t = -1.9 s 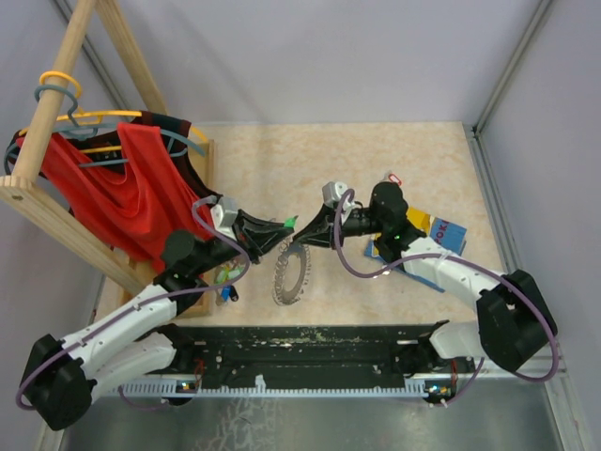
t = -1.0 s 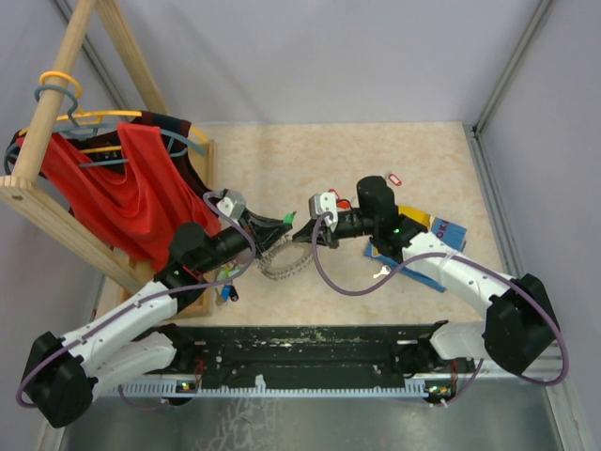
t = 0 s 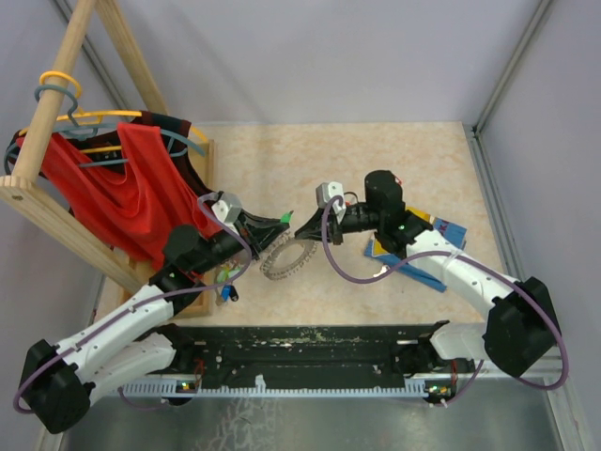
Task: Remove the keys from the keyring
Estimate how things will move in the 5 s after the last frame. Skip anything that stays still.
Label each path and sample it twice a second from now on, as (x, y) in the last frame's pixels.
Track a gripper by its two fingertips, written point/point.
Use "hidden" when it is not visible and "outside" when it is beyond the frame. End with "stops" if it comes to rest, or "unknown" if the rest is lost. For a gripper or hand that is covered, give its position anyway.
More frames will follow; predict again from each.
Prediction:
large metal keyring with small rings: (288, 256) (287, 250) (289, 263) (292, 254) (301, 256) (305, 260) (305, 256) (307, 255) (305, 253) (306, 251) (318, 256)
key with green tag: (286, 217) (289, 218) (290, 220) (292, 219) (295, 219) (305, 226) (309, 223) stops
robot's left gripper: (287, 222)/(287, 222) (291, 223)/(291, 223) (291, 224)/(291, 224) (293, 224)/(293, 224) (296, 224)/(296, 224) (305, 230)/(305, 230) (310, 226)/(310, 226) (311, 224)/(311, 224) (311, 224)/(311, 224) (305, 214)/(307, 230) (302, 212)/(304, 224)
robot's right gripper: (295, 235)/(295, 234) (294, 242)/(294, 236) (294, 246)/(293, 238) (293, 241)/(292, 233) (309, 237)/(307, 227) (327, 230)/(325, 212) (322, 224)/(320, 202) (311, 224)/(310, 215) (309, 222)/(309, 221) (312, 218)/(312, 217) (314, 219)/(314, 218)

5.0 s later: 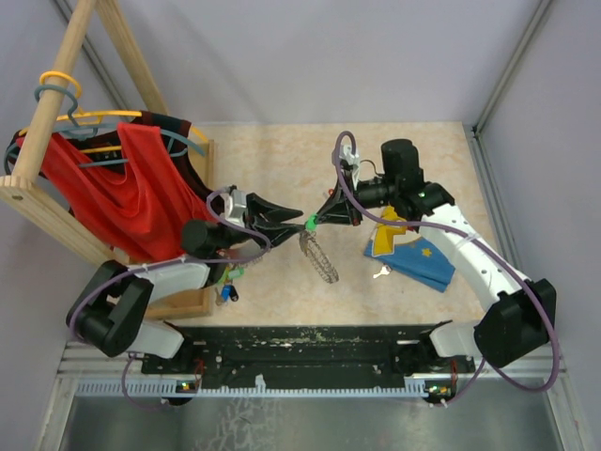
large metal keyring with small rings: (318, 256) (316, 250) (313, 254) (318, 260) (317, 254) (315, 247) (312, 244) (309, 241) (314, 231) (311, 236) (320, 243)
key with green tag: (311, 223) (313, 225) (314, 224) (315, 223) (320, 218) (324, 212) hidden hidden hidden (329, 207) hidden
robot's left gripper: (301, 212)/(304, 224) (307, 216)/(308, 226) (312, 221)/(312, 228) (315, 227)/(315, 227) (313, 227)/(313, 227) (320, 219)/(320, 219) (322, 214)/(322, 214) (325, 210)/(325, 210) (327, 205)/(327, 205) (329, 205)/(327, 201) (321, 207)/(315, 198)
robot's right gripper: (314, 219)/(314, 218) (315, 221)/(315, 220) (315, 221)/(315, 220) (316, 221)/(316, 220) (330, 215)/(330, 194) (349, 217)/(339, 191) (339, 220)/(327, 201) (327, 214)/(319, 203) (328, 203)/(324, 196) (328, 198)/(328, 196) (332, 204)/(332, 203)

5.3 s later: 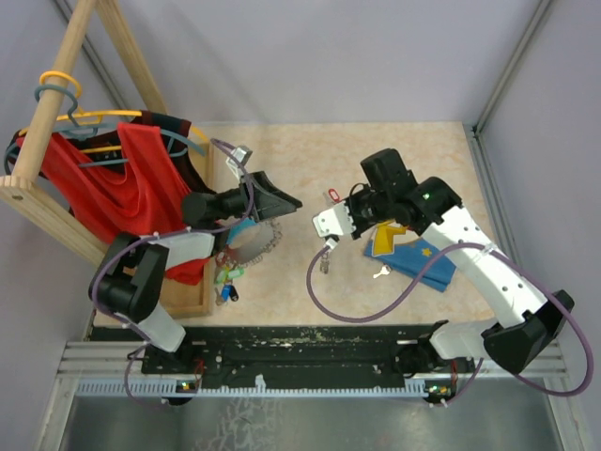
large metal keyring with small rings: (327, 247) (324, 243) (326, 237) (325, 240) (326, 243) (325, 242) (322, 241) (324, 241) (320, 240) (322, 236) (319, 246)
robot's left gripper: (301, 202)/(296, 206) (290, 221)/(293, 239) (297, 232)/(304, 246) (310, 224)/(316, 233) (318, 222)/(321, 227) (320, 226)/(320, 227) (319, 226)/(320, 229) (318, 227)/(319, 228) (315, 222)/(318, 227) stops
robot's right gripper: (343, 212)/(342, 210) (344, 217)/(344, 215) (336, 220)/(336, 219) (331, 224)/(331, 223) (329, 225)/(329, 224) stops

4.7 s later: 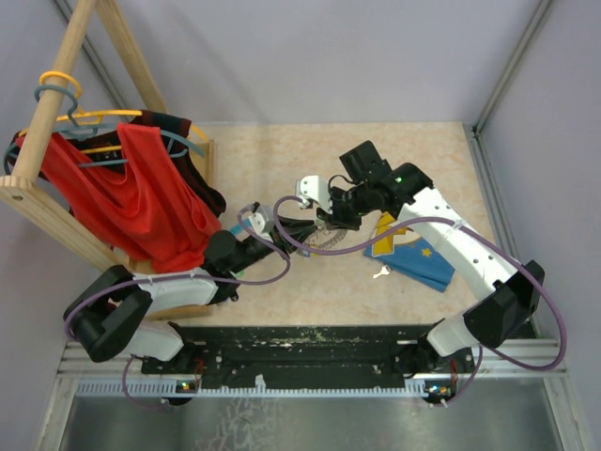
large metal keyring with small rings: (323, 234) (318, 246) (319, 242) (316, 242) (307, 240) (306, 239) (314, 241) (316, 244) (315, 251) stops
robot's left gripper: (314, 222)/(316, 225) (314, 224)/(316, 228) (316, 229)/(316, 229) (311, 226)/(311, 226) (309, 226)/(309, 226) (308, 225)/(308, 225) (311, 225)/(311, 225) (310, 229)/(312, 231) (294, 230)/(298, 237) (303, 235)/(306, 245) (308, 235)/(310, 243)

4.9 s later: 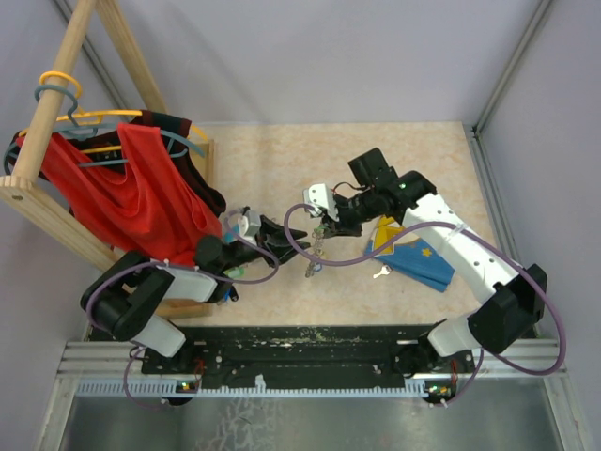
robot's left gripper: (307, 234)/(310, 243) (311, 241)/(313, 247) (313, 239)/(314, 245) (313, 239)/(315, 245) (314, 236)/(315, 242) (316, 239)/(316, 239) (310, 232)/(310, 232) stops

